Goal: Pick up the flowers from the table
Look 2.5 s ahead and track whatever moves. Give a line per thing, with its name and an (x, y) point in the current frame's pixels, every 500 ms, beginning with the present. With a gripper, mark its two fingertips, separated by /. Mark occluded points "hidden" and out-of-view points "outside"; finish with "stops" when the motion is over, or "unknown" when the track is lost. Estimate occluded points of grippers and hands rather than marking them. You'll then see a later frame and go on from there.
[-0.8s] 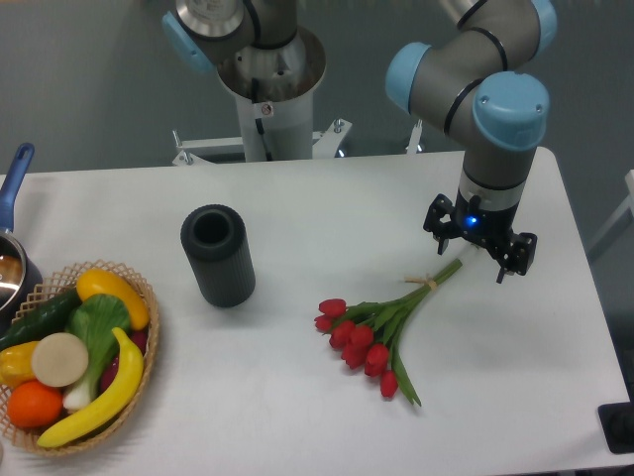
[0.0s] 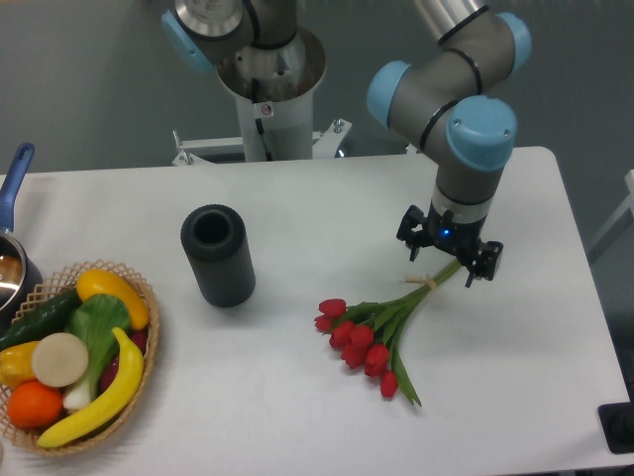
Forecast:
bunch of red tulips: (382, 325) (382, 325) (382, 325) (394, 330) (414, 337) (435, 345)
robot gripper: (412, 260)/(468, 287) (399, 275)/(452, 301) (386, 290)/(437, 316) (396, 297)/(438, 320) (420, 301)/(449, 315) (445, 304)/(459, 310)

